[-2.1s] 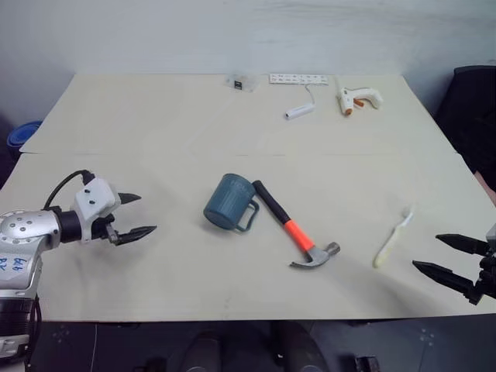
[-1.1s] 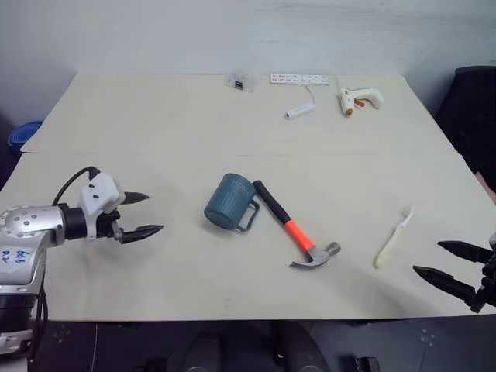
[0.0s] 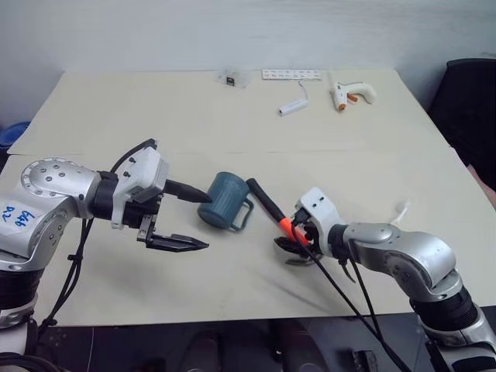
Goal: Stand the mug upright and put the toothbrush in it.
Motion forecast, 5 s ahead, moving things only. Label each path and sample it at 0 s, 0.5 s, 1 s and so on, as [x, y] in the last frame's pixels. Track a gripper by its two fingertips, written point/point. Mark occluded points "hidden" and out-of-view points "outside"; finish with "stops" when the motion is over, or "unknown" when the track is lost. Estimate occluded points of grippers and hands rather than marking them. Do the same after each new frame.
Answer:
teal mug: [226, 202] [226, 202] [226, 202] [226, 202] [226, 202] [228, 202] [226, 199] [208, 188] [190, 177] [197, 167] [211, 156]
claw hammer with black and orange handle: [291, 227] [294, 223] [336, 223] [402, 228] [444, 228] [448, 230] [450, 231] [452, 232] [453, 233] [455, 235] [456, 237]
white and pale yellow toothbrush: [389, 232] [389, 232] [389, 232] [389, 232] [390, 232] [392, 233] [393, 234] [395, 235] stops
left gripper: [213, 201]/[209, 246] [217, 196]/[215, 241] [233, 189]/[229, 234] [256, 184]/[248, 230] [266, 181]/[258, 227] [258, 182]/[257, 223] [245, 182]/[260, 206] [227, 186]/[241, 214] [209, 190]/[222, 222] [217, 174]/[227, 196] [230, 157]/[237, 168]
right gripper: [293, 220]/[274, 239] [298, 219]/[286, 227] [338, 220]/[328, 226] [403, 225]/[393, 231] [445, 224]/[433, 228] [430, 213]/[413, 222] [338, 193]/[325, 225] [335, 191]/[320, 221] [332, 189]/[316, 218] [332, 185]/[316, 214] [330, 183]/[314, 212]

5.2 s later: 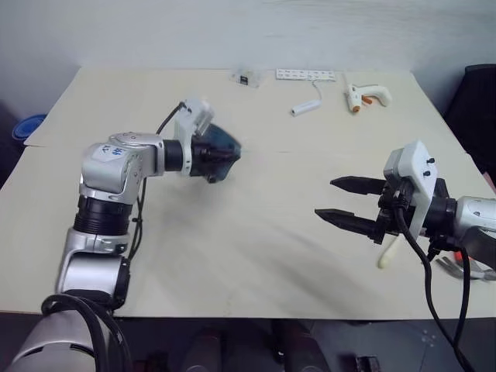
teal mug: [216, 152] [259, 169] [272, 171] [289, 163] [296, 163] [291, 162] [286, 161] [280, 162] [250, 176] [247, 185] [251, 191]
claw hammer with black and orange handle: [456, 238] [456, 238] [456, 238] [456, 238] [450, 234] [446, 231] [444, 229] [440, 225] [441, 224] [442, 226] [444, 229]
white and pale yellow toothbrush: [398, 238] [398, 238] [398, 238] [398, 238] [394, 234] [391, 232] [388, 230] [384, 228] [385, 228] stops
left gripper: [235, 150]/[241, 157] [273, 167]/[282, 175] [268, 186]/[281, 208] [249, 177]/[266, 201] [248, 164]/[260, 191] [245, 155]/[251, 192] [238, 150]/[243, 191] [234, 150]/[241, 190] [187, 155]/[204, 182] [188, 168]/[204, 196] [204, 183]/[215, 215]
right gripper: [329, 182]/[314, 211] [336, 181]/[321, 209] [338, 182]/[324, 208] [336, 181]/[322, 207] [338, 172]/[319, 190] [323, 162]/[312, 172] [301, 159]/[301, 167] [295, 156]/[296, 164] [273, 164]/[269, 167] [296, 168]/[284, 173] [333, 170]/[312, 180]

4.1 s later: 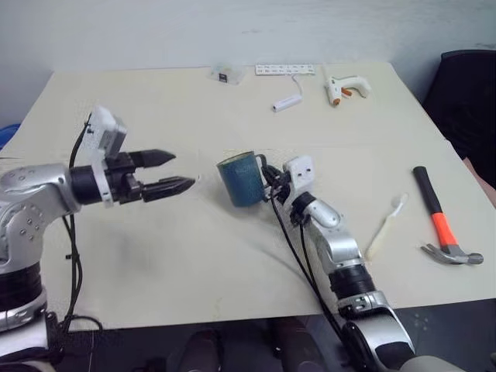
teal mug: [243, 179] [248, 186] [252, 193] [256, 197] [255, 197] [256, 197] [259, 197] [256, 197] stops
claw hammer with black and orange handle: [441, 224] [442, 227] [444, 229] [448, 232] [447, 231] [449, 233] [452, 235] [446, 232] stops
white and pale yellow toothbrush: [386, 228] [387, 229] [388, 231] [391, 233] [390, 233] [401, 241] [415, 252] [411, 249] [407, 247] [351, 222] [295, 197]
left gripper: [176, 157]/[195, 181] [191, 171]/[206, 200] [207, 186]/[217, 219] [229, 201]/[231, 242] [241, 196]/[241, 242] [242, 194]/[243, 242] [239, 193]/[243, 242] [243, 189]/[245, 237] [245, 184]/[246, 232] [223, 177]/[229, 221] [201, 170]/[211, 209]
right gripper: [267, 166]/[262, 168] [304, 168]/[290, 175] [340, 170]/[317, 181] [400, 168]/[369, 176] [394, 199]/[375, 200] [411, 204]/[395, 204] [434, 202]/[419, 203] [420, 221]/[411, 228] [408, 228]/[401, 239] [358, 192]/[345, 204] [307, 157]/[289, 169]

